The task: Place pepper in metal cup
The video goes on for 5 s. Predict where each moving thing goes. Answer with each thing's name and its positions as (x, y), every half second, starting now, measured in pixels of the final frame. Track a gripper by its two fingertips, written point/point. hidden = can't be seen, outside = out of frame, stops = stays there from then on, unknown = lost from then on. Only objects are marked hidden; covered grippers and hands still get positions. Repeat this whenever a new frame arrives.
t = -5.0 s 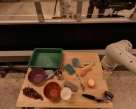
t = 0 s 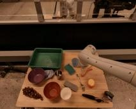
red-orange pepper: (86, 72) (86, 72) (86, 72) (86, 72) (86, 71) (85, 70) (84, 69) (84, 69) (83, 68) (83, 67) (82, 66)
robot's right gripper: (83, 72)/(80, 59) (84, 71)/(81, 59) (87, 73)/(83, 61) (88, 75)/(82, 64) (88, 76)/(80, 66) (88, 76)/(79, 67) (88, 76)/(78, 68) (85, 74)/(80, 69) (83, 72)/(82, 71) (83, 69)/(82, 68) (82, 67)/(81, 66)

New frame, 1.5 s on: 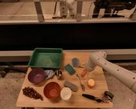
red-orange pepper: (86, 72) (86, 71) (85, 70) (84, 69) (84, 69) (83, 68) (83, 67) (82, 66) (80, 66) (78, 66) (76, 65)
robot's right gripper: (88, 75)/(82, 64) (88, 76)/(80, 66) (88, 76)/(79, 67) (88, 76)/(78, 68) (85, 74)/(80, 69) (83, 72)/(82, 71) (83, 69)/(82, 68) (82, 67)/(81, 66) (81, 66)/(80, 65) (78, 64)/(78, 63) (77, 63)/(76, 62)

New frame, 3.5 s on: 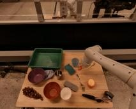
red-orange pepper: (82, 66) (80, 66) (78, 66) (76, 65) (74, 65) (72, 65) (70, 64) (68, 64) (66, 64) (64, 63) (62, 63)
robot's right gripper: (82, 67)/(81, 66) (81, 66)/(80, 65) (78, 64)/(78, 63) (77, 63)/(76, 62) (74, 63)/(73, 62) (72, 62)/(71, 62) (69, 62)/(68, 61) (67, 62)/(66, 62) (65, 63)/(64, 62) (64, 63)/(62, 62) (62, 63)/(61, 63)

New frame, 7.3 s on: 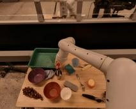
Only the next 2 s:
red-orange pepper: (59, 64) (58, 66) (57, 68) (58, 71) (58, 74)
robot's right gripper: (59, 65)/(58, 64) (58, 66)/(57, 65) (58, 68)/(56, 68) (59, 72)/(57, 72) (59, 74)/(58, 74)

